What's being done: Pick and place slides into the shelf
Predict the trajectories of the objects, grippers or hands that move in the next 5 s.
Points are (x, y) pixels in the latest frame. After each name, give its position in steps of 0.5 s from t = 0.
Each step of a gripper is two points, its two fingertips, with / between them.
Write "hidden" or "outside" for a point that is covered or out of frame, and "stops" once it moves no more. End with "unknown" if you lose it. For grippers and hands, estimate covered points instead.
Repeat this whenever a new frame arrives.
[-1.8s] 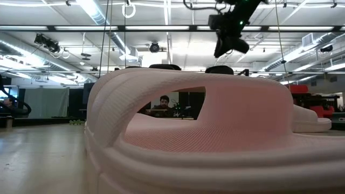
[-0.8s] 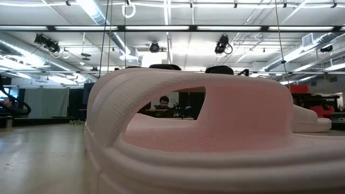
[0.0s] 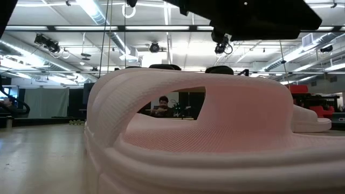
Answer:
black slide sandal: hidden hidden hidden hidden hidden hidden hidden (337, 86) (294, 45) (270, 40) (252, 41)
robot's left gripper: (297, 31)/(318, 20) (287, 43)/(304, 36) (277, 53)/(291, 50) (261, 66)/(273, 64) (256, 75)/(265, 74) (250, 82)/(258, 82) (250, 83)/(256, 83) (275, 47)/(279, 45) outside outside (252, 24)/(257, 31)
robot's right gripper: outside outside outside outside outside outside outside outside (274, 36)/(274, 36) (249, 44)/(249, 44) (235, 43)/(235, 43)

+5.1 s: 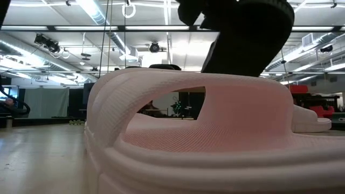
black slide sandal: (248, 41) (232, 31) (216, 21) (211, 25) (208, 32) (205, 40) (204, 47) (202, 55) (202, 59) (202, 61) (204, 61)
robot's left gripper: (252, 27)/(257, 33) (247, 15)/(249, 20) (219, 2)/(220, 10) (227, 12)/(226, 19) (217, 35)/(215, 40) (200, 45)/(196, 50) (193, 53)/(190, 58) (200, 57)/(197, 61) (204, 57)/(200, 62) (203, 55)/(197, 66) (199, 55)/(194, 64)
robot's right gripper: (232, 42)/(232, 42) (233, 32)/(233, 32) outside outside outside outside outside outside outside outside (270, 5)/(269, 6)

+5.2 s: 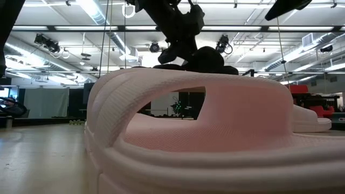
robot's left gripper: (198, 56)/(195, 62) (197, 48)/(194, 53) (197, 58)/(194, 62) (201, 57)/(198, 62) (200, 59)/(194, 68) (191, 51)/(184, 64) (179, 38)/(173, 53) (143, 49)/(143, 54) (150, 21)/(150, 21) (175, 35)/(176, 35) (180, 56)/(180, 56)
robot's right gripper: (268, 19)/(267, 19) (267, 19)/(267, 19) (267, 19)/(267, 19) (267, 19)/(267, 19) (267, 19)/(267, 19) (267, 19)/(267, 19) (267, 19)/(267, 19) (255, 9)/(255, 9) outside/(225, 0) (212, 30)/(212, 30) (212, 46)/(212, 46)

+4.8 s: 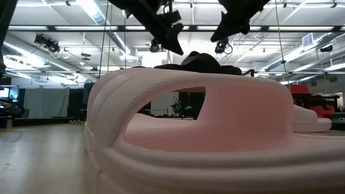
black slide sandal: (200, 64) (201, 64) (202, 63) (204, 62) (206, 61) (207, 61) (207, 62) stops
black slide sandal: (227, 71) (227, 71) (230, 71) (233, 71) (237, 71) stops
black shoe rack: (188, 97) (188, 97) (189, 97) (191, 97) stops
robot's left gripper: (183, 53)/(183, 53) (181, 57)/(181, 57) (186, 65)/(186, 65) (190, 66)/(190, 66) (190, 68)/(190, 68) (191, 68)/(191, 68) (191, 69)/(191, 69) (188, 69)/(188, 69) (183, 73)/(183, 73) stops
robot's right gripper: (211, 40)/(211, 40) (210, 57)/(210, 57) (206, 64)/(206, 64) (206, 64)/(206, 64) (205, 56)/(205, 56) (193, 36)/(193, 36) (183, 48)/(183, 48) (195, 62)/(195, 62) (212, 72)/(212, 72) (207, 57)/(207, 57) (192, 40)/(192, 40)

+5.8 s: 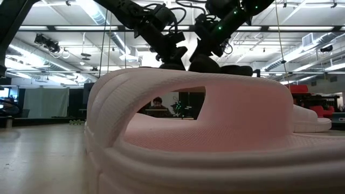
black slide sandal: (205, 65) (211, 68) (214, 69) (212, 69) (210, 68) stops
black slide sandal: (173, 69) (176, 69) (179, 69) (181, 69) (181, 69) (181, 69) (181, 69) (181, 69) (181, 69) (181, 69) (177, 69)
black shoe rack: (193, 97) (198, 97) (201, 97) (201, 97) (200, 97) (200, 97) (200, 97) (200, 97) (201, 97) (200, 97) (197, 97)
robot's left gripper: (183, 73)/(183, 73) (182, 74)/(182, 74) (181, 75)/(181, 75) (184, 70)/(184, 70) (181, 63)/(181, 63) (189, 51)/(189, 51) (191, 48)/(191, 48) (202, 52)/(202, 52) (212, 64)/(212, 64) (204, 74)/(204, 74) (201, 78)/(201, 78)
robot's right gripper: (194, 64)/(194, 64) (200, 74)/(200, 74) (207, 79)/(207, 79) (202, 75)/(202, 75) (201, 61)/(201, 61) (229, 58)/(229, 58) (233, 69)/(233, 69) (235, 69)/(235, 69) (238, 72)/(238, 72) (240, 80)/(240, 80) (237, 78)/(237, 78)

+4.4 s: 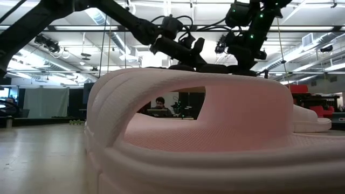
robot's left gripper: (206, 71)/(206, 71) (202, 77)/(202, 77) (201, 79)/(201, 79) (203, 78)/(203, 78) (202, 78)/(202, 78) (200, 69)/(200, 69) (185, 28)/(185, 28) (171, 19)/(171, 19) (154, 27)/(154, 26) (151, 28)/(151, 27) (151, 29)/(151, 28)
robot's right gripper: (242, 83)/(242, 83) (239, 78)/(239, 78) (229, 61)/(229, 61) (214, 56)/(214, 56) (211, 86)/(211, 86) (214, 80)/(214, 80) (216, 52)/(216, 52) (247, 35)/(247, 35) (272, 55)/(272, 55) (280, 95)/(276, 94) (259, 86)/(261, 85)

